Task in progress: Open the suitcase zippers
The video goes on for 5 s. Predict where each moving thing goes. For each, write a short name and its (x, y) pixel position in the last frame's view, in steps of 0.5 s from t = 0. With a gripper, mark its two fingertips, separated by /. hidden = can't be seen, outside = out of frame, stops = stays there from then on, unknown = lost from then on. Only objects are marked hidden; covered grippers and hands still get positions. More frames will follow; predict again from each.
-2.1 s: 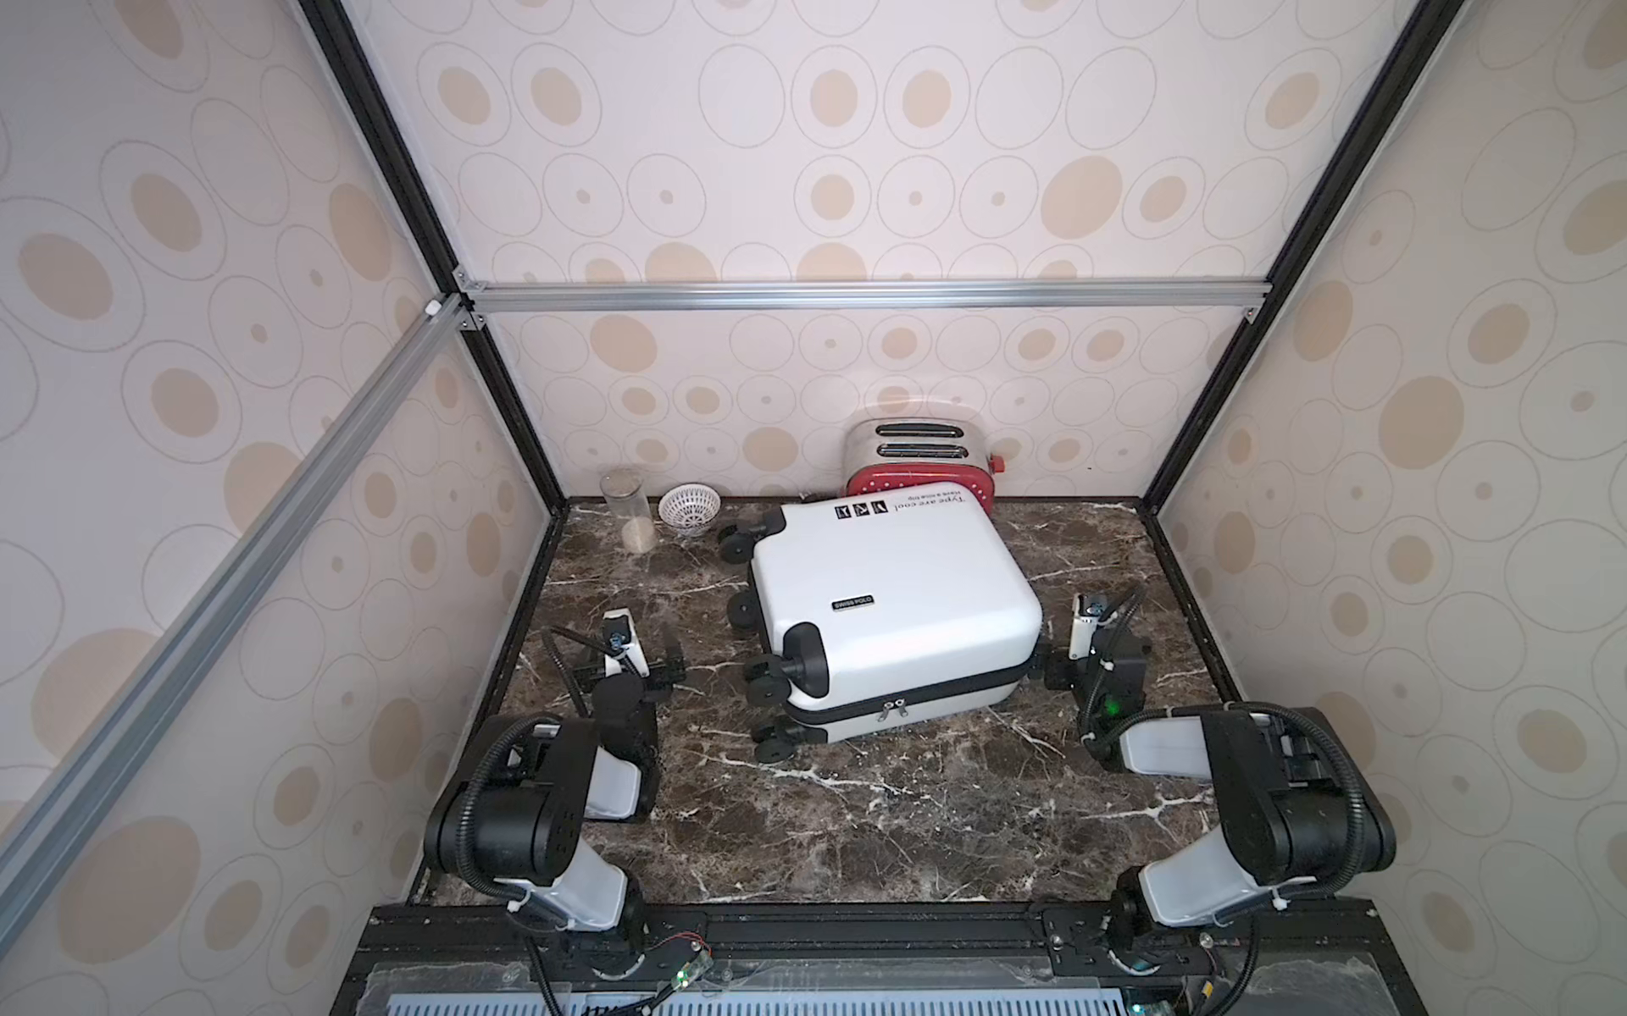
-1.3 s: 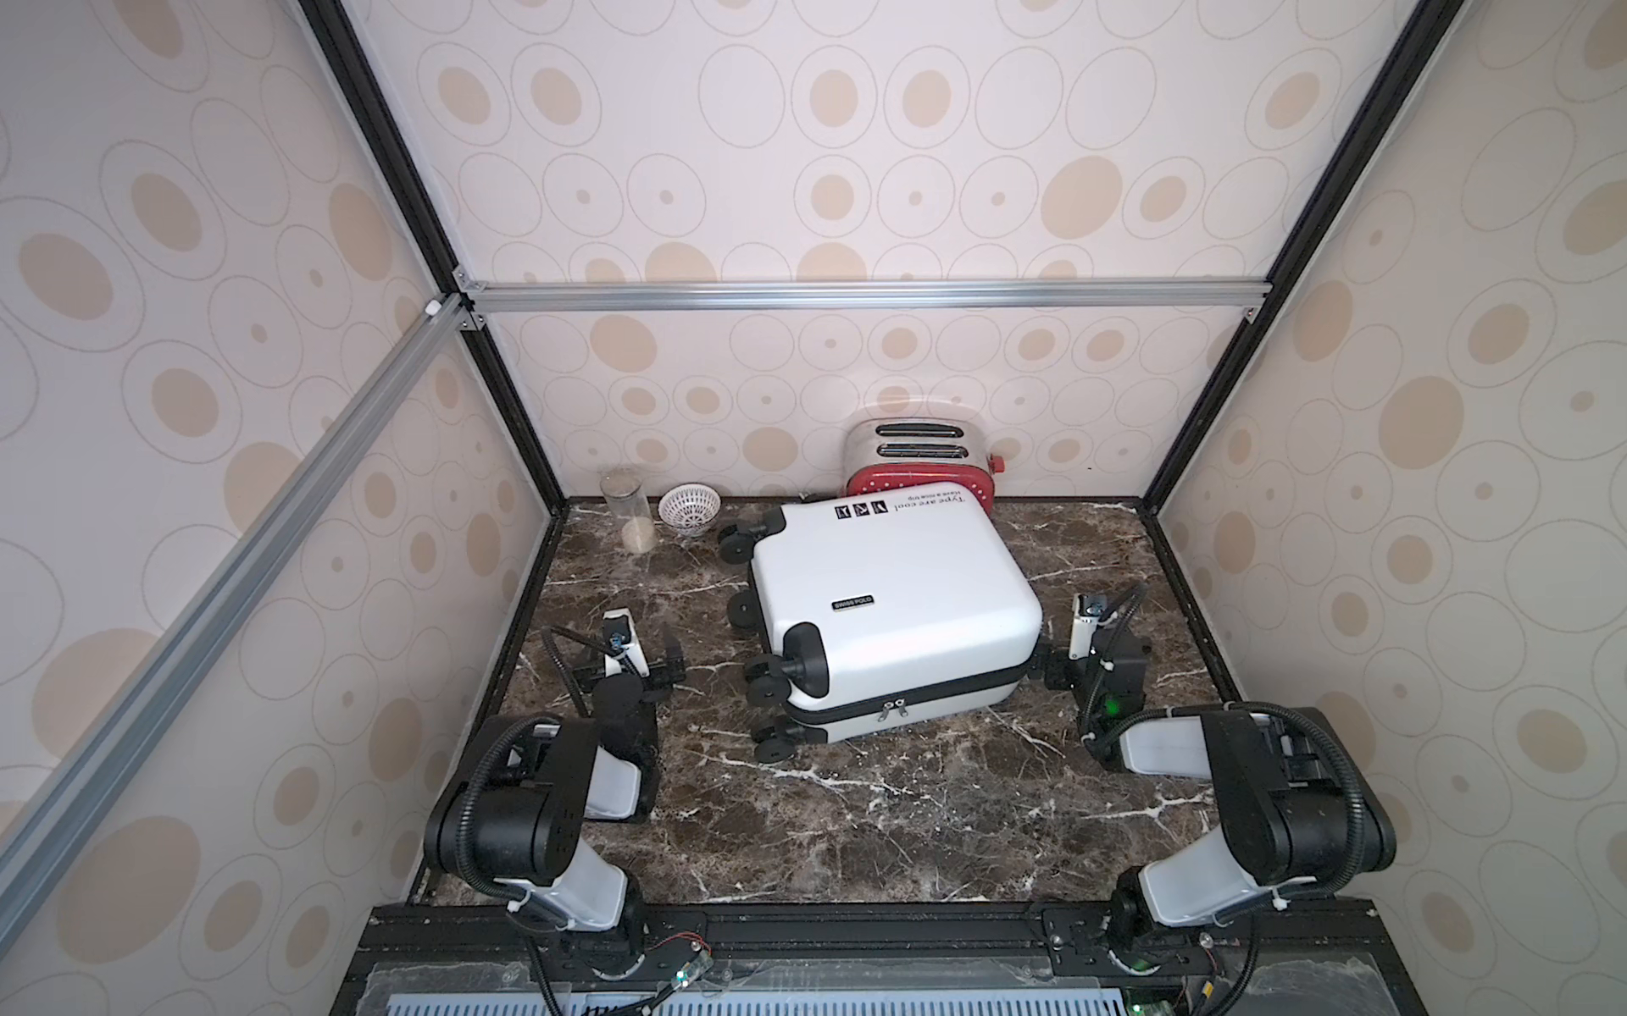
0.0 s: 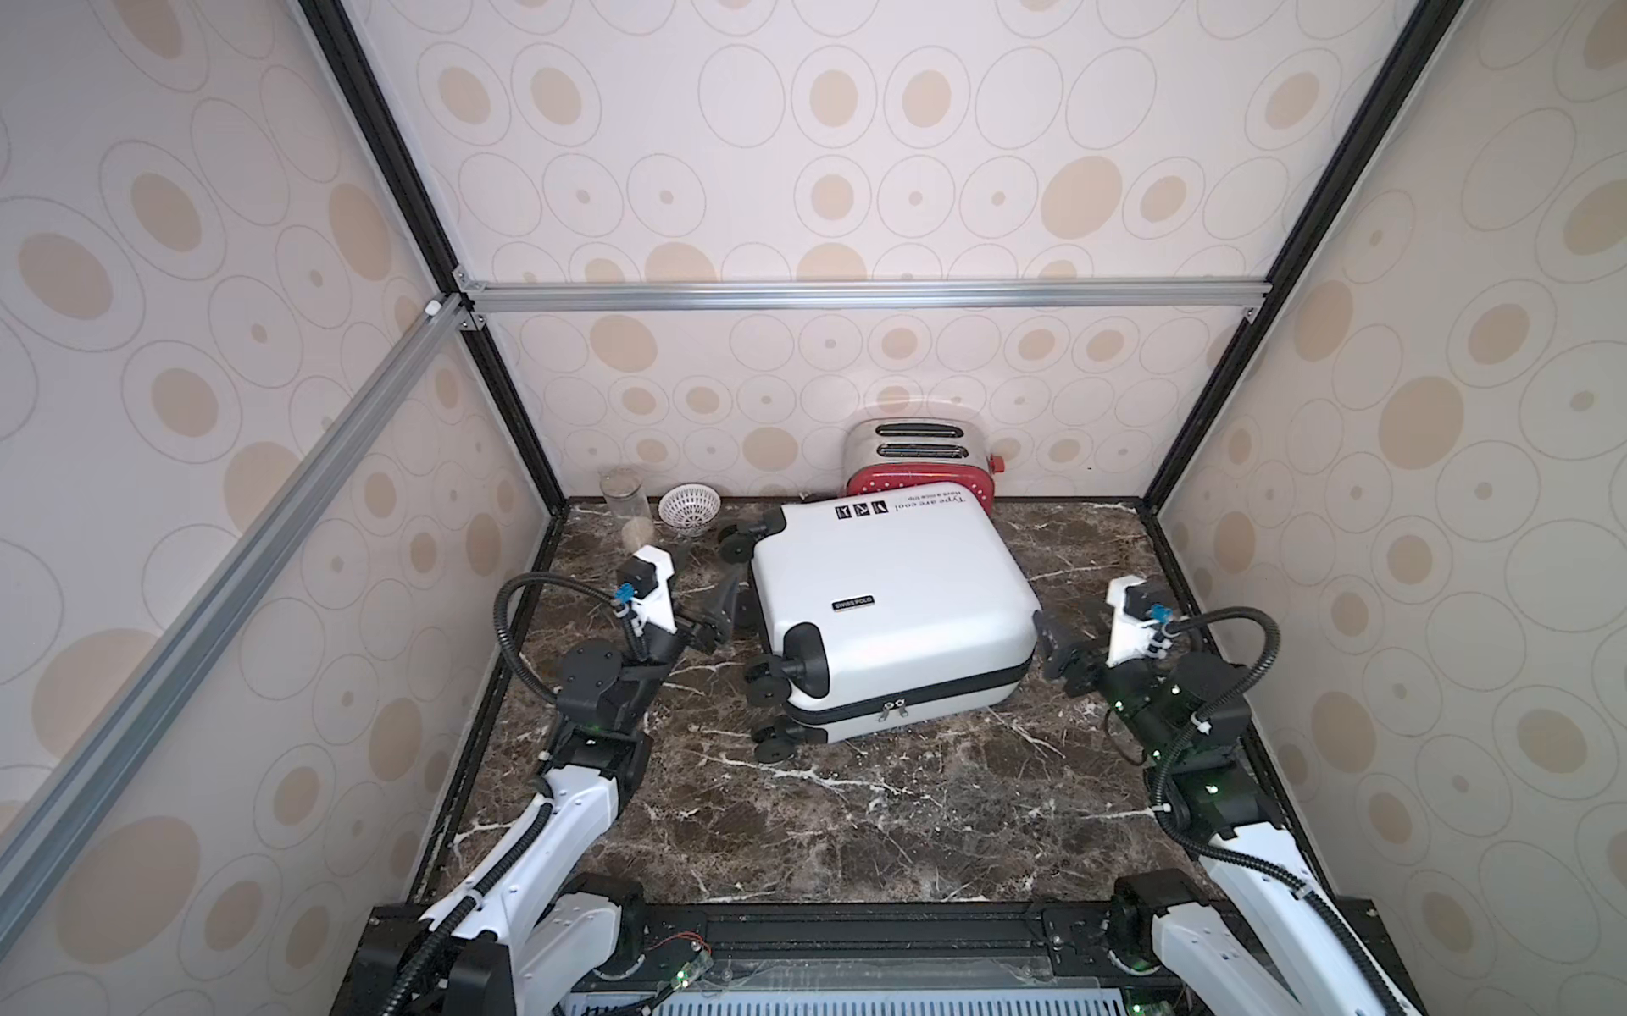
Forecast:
left gripper: (732, 579)/(735, 605) (768, 577)/(811, 605) stops
right gripper: (1037, 612)/(1042, 635) (938, 754)/(930, 765) (905, 741)/(897, 750) (897, 725)/(890, 732) (896, 719)/(888, 724) stops

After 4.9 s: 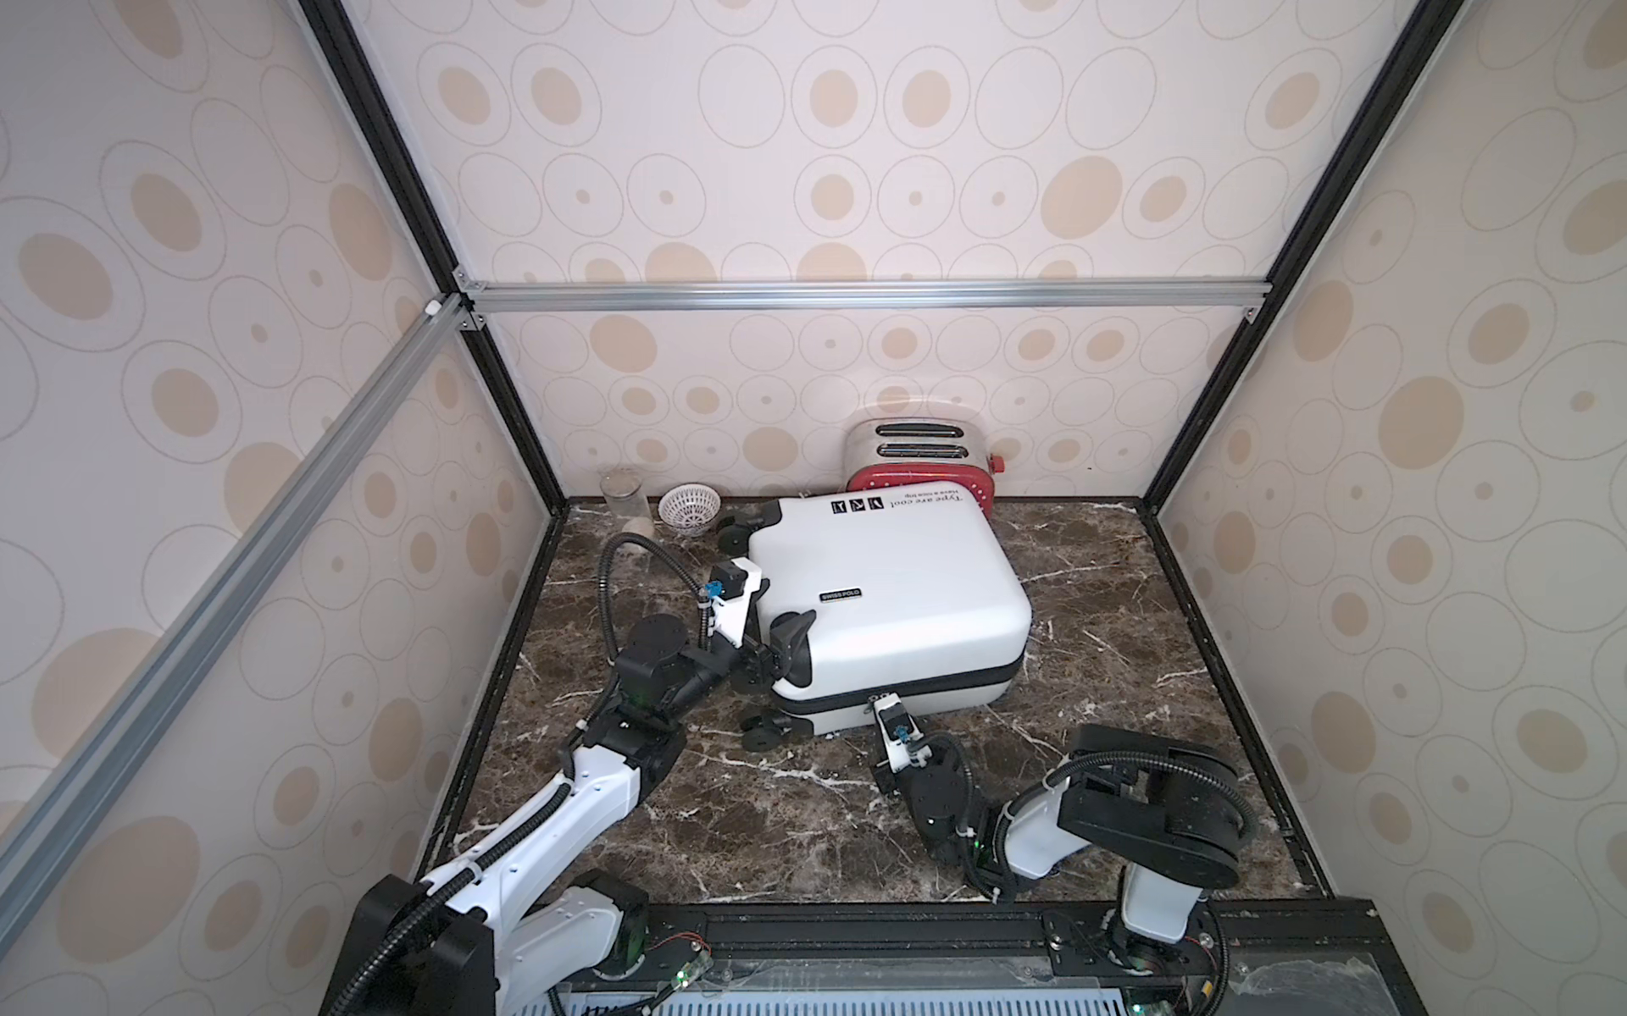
left gripper: (770, 579)/(816, 612) (770, 580)/(816, 613) (770, 581)/(816, 614) (784, 575)/(832, 608) (804, 581)/(845, 610) (792, 617)/(814, 639) (775, 636)/(791, 656) (758, 654)/(767, 672) stops

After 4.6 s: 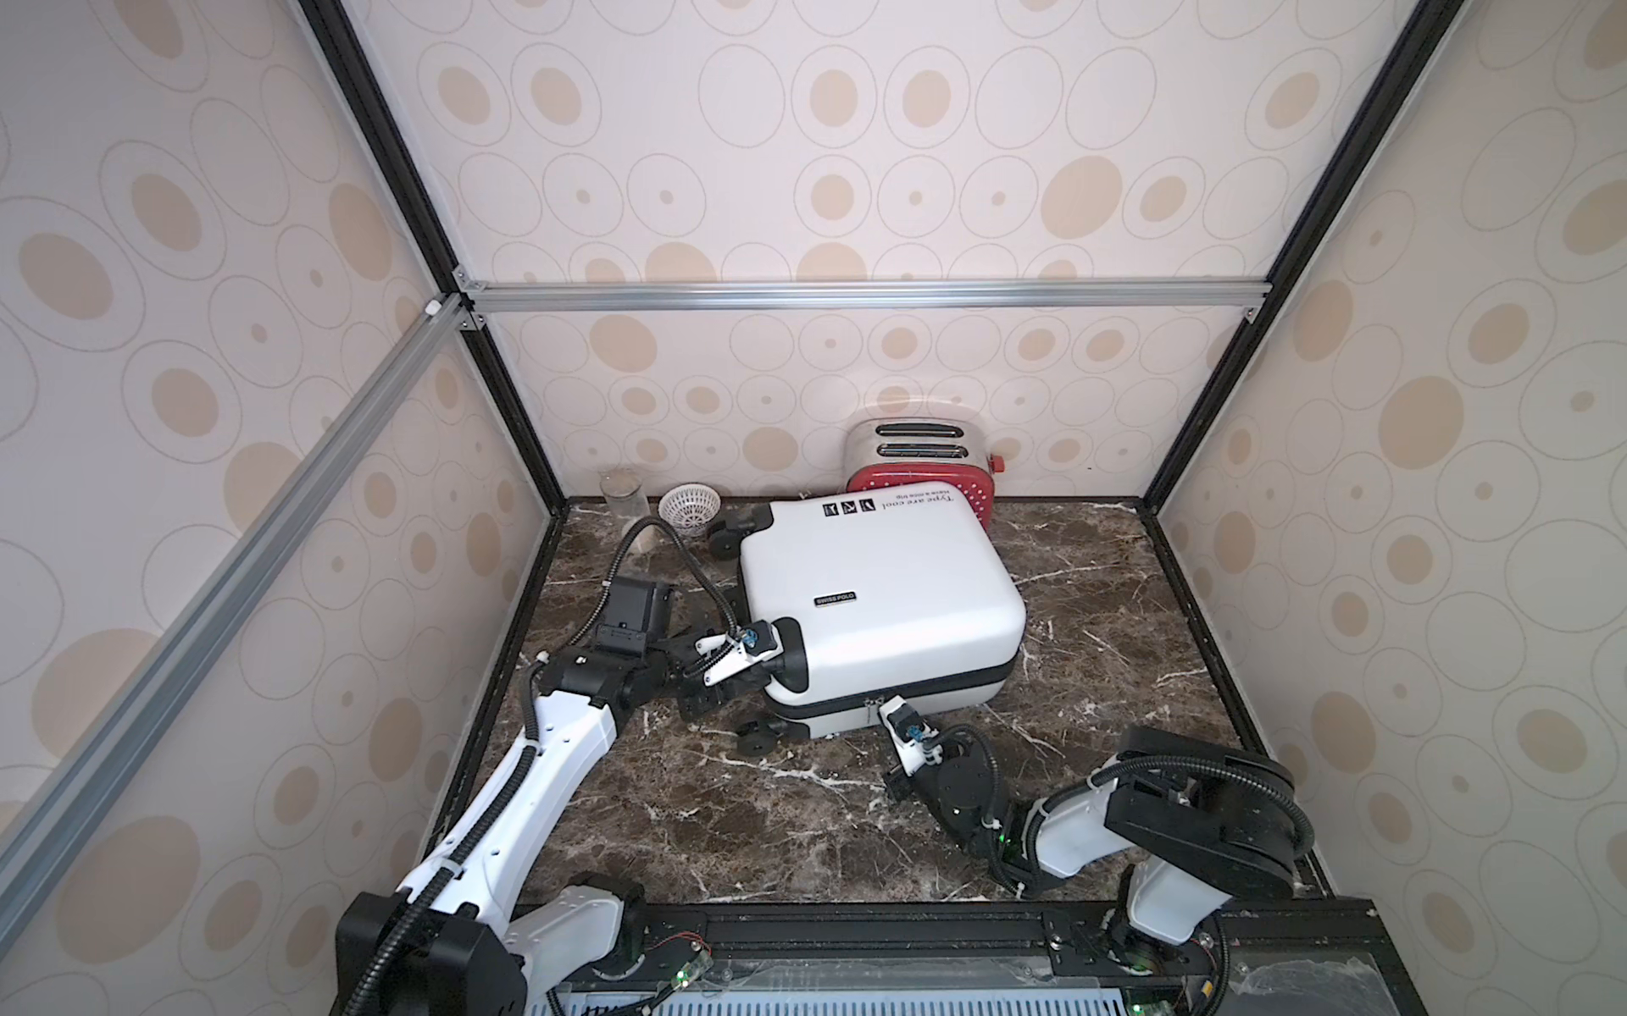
white suitcase: (877, 612) (868, 612) (859, 612) (859, 612) (857, 612) (857, 612) (857, 612) (854, 611) stops
left gripper: (755, 660)/(768, 676) (749, 662)/(761, 678) (742, 663)/(755, 681) (742, 663)/(755, 681) (742, 663)/(755, 681) (742, 663)/(755, 681) (742, 663)/(755, 681) (739, 664)/(752, 682) (731, 667)/(744, 685) (729, 675)/(742, 693) (725, 685)/(741, 703)
right gripper: (887, 719)/(880, 724) (910, 721)/(901, 728) (933, 724)/(923, 732) (885, 718)/(876, 726) (864, 704)/(857, 711) (867, 703)/(857, 710) (872, 701)/(864, 709) (890, 696)/(882, 704) (952, 676)/(944, 683) (1002, 647)/(995, 654) (997, 622)/(989, 631)

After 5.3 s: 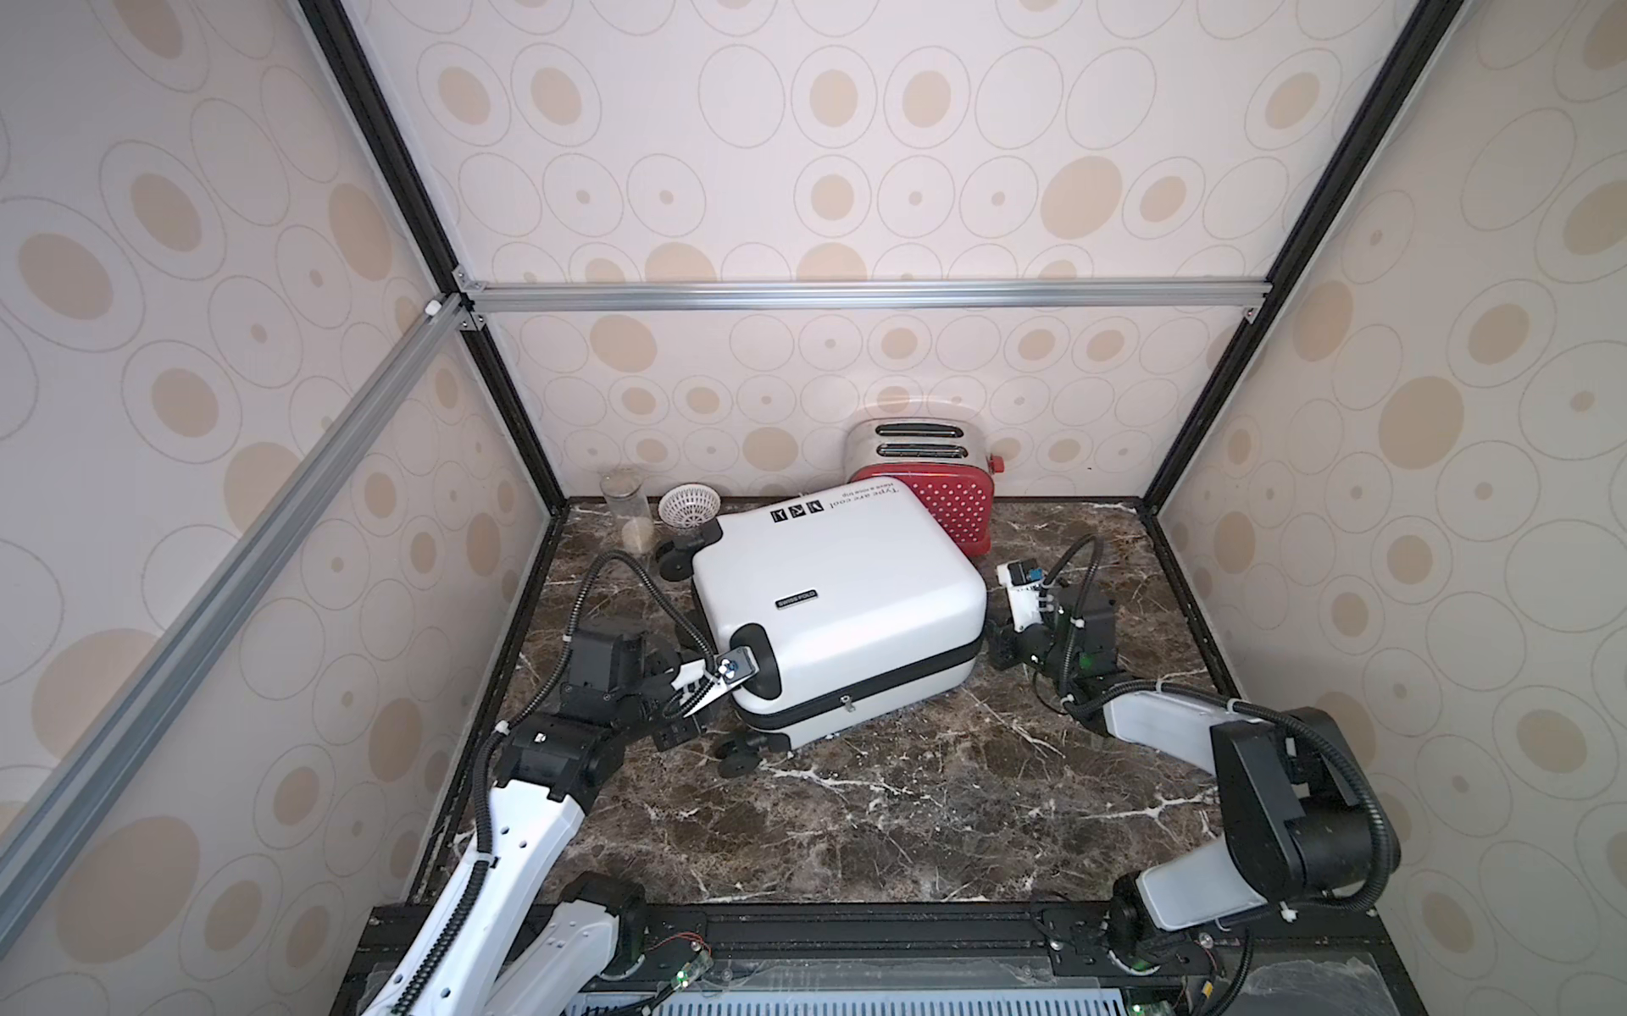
white suitcase: (836, 612) (816, 615) (809, 620) (799, 629) (790, 637) stops
left gripper: (722, 688)/(737, 706) (704, 691)/(719, 714) (759, 601)/(779, 611) (838, 537)/(858, 542) (907, 521)/(922, 529) (917, 534)/(932, 542) (920, 538)/(935, 546) (918, 536)/(933, 544) (918, 536)/(933, 544) (918, 536)/(933, 544) (920, 516)/(927, 529)
right gripper: (991, 607)/(984, 617) (971, 617)/(964, 625) (963, 642)/(955, 650) (951, 673)/(943, 680) (946, 691)/(938, 696) (959, 677)/(949, 683) (943, 659)/(935, 667) (939, 675)/(932, 685) (937, 678)/(930, 688) (934, 672)/(928, 682) (929, 685)/(922, 695)

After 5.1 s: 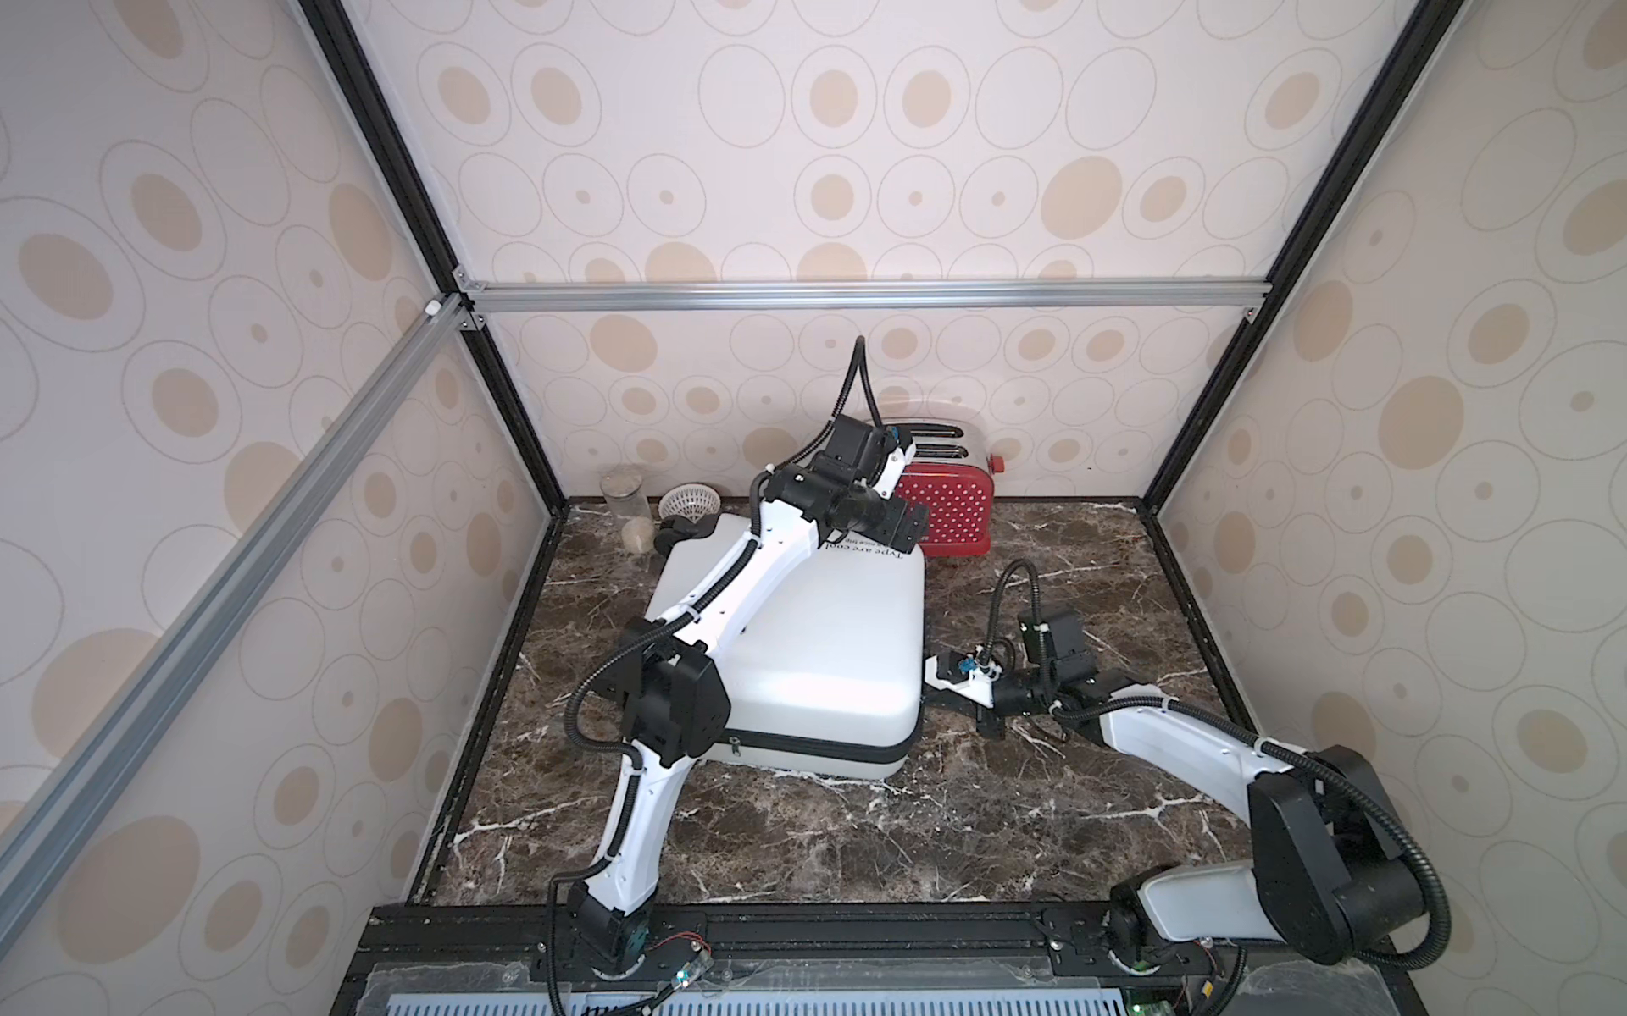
white suitcase: (780, 643) (783, 643) (778, 638) (783, 632) (791, 640) (773, 676) stops
left gripper: (920, 511)/(925, 526) (920, 536)/(933, 546) (911, 531)/(926, 542) (910, 533)/(925, 544) (908, 538)/(920, 549) (905, 536)/(902, 559) (789, 518)/(786, 547) (724, 515)/(724, 539) (738, 519)/(738, 541) stops
right gripper: (928, 688)/(920, 698) (933, 658)/(925, 668) (931, 600)/(923, 608) (925, 564)/(920, 574) (941, 579)/(933, 587) (946, 627)/(938, 635) (942, 628)/(934, 636) (940, 636)/(933, 644) (935, 642)/(928, 650) (933, 636)/(925, 644) (931, 625)/(923, 632)

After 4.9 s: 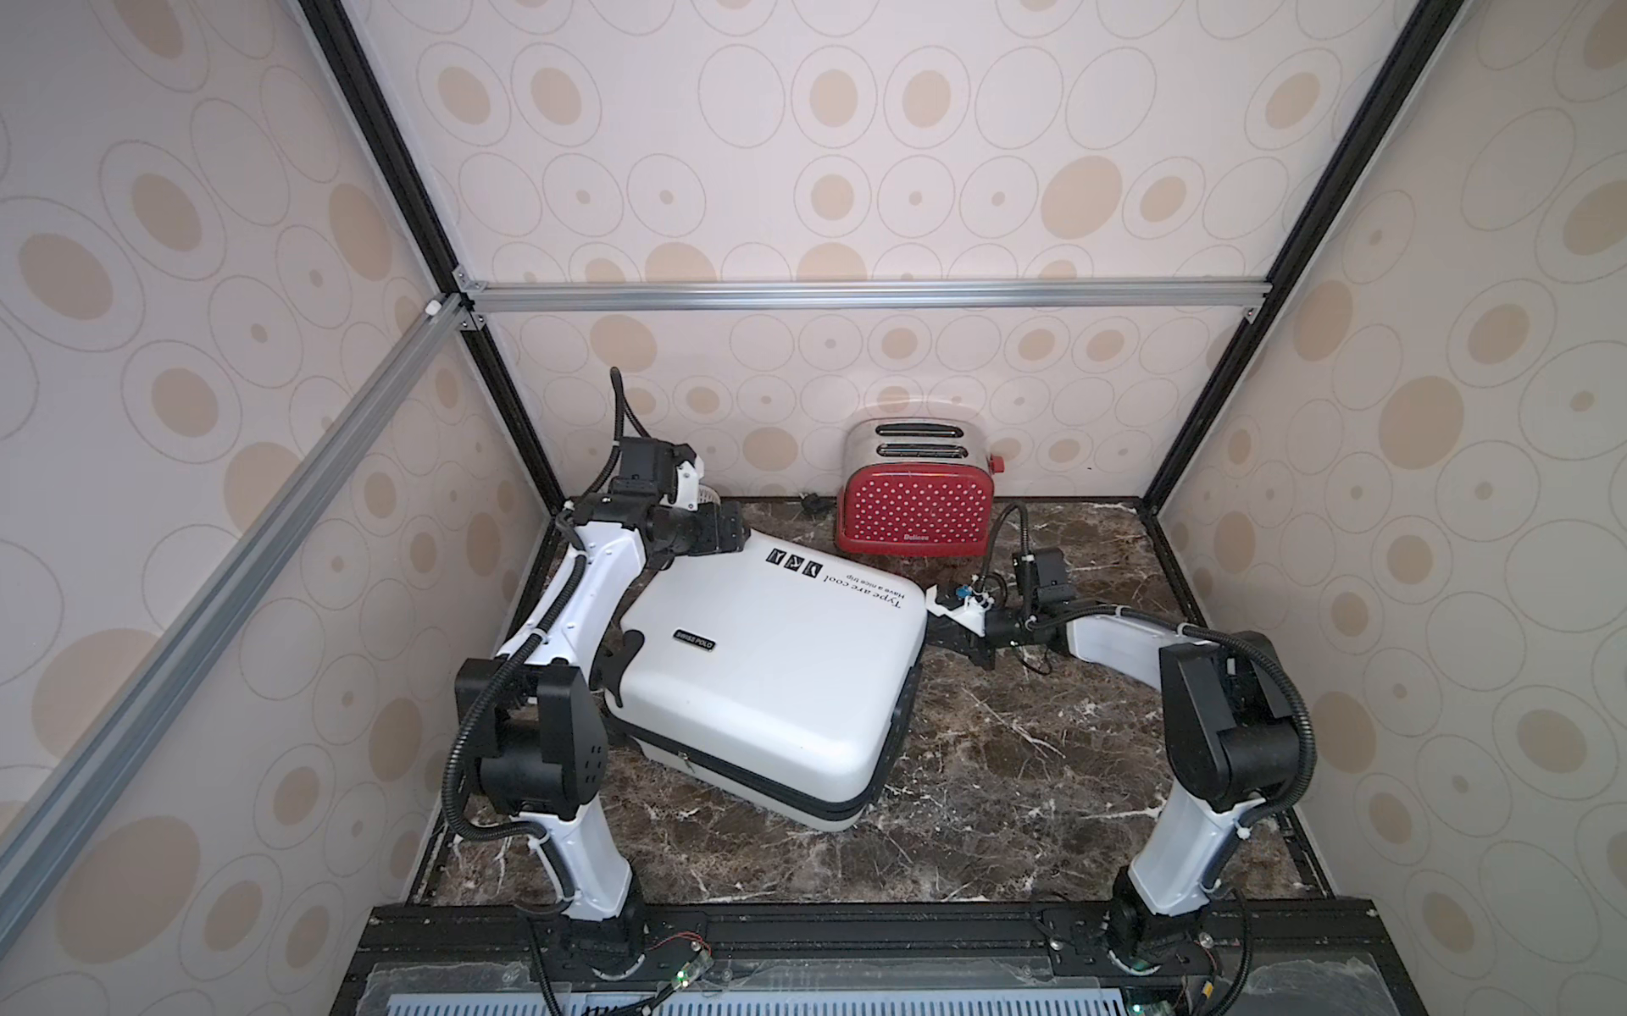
white suitcase: (765, 671) (769, 658) (770, 645) (878, 630) (912, 623) (913, 622) (898, 618) (891, 610) stops
left gripper: (745, 521)/(745, 544) (749, 519)/(747, 544) (755, 513)/(752, 538) (778, 543)/(772, 572) (750, 626)/(747, 650) (771, 689)/(762, 710) (775, 691)/(770, 714) (794, 707)/(794, 725) (813, 724)/(819, 737) (836, 704)/(846, 714) (844, 699)/(854, 707)
right gripper: (930, 627)/(923, 635) (935, 606)/(927, 614) (930, 587)/(923, 594) (1013, 561)/(1008, 571) (1041, 545)/(1043, 569) (1011, 589)/(1038, 631) (997, 604)/(1030, 649) (970, 603)/(1005, 650) (941, 602)/(979, 650) stops

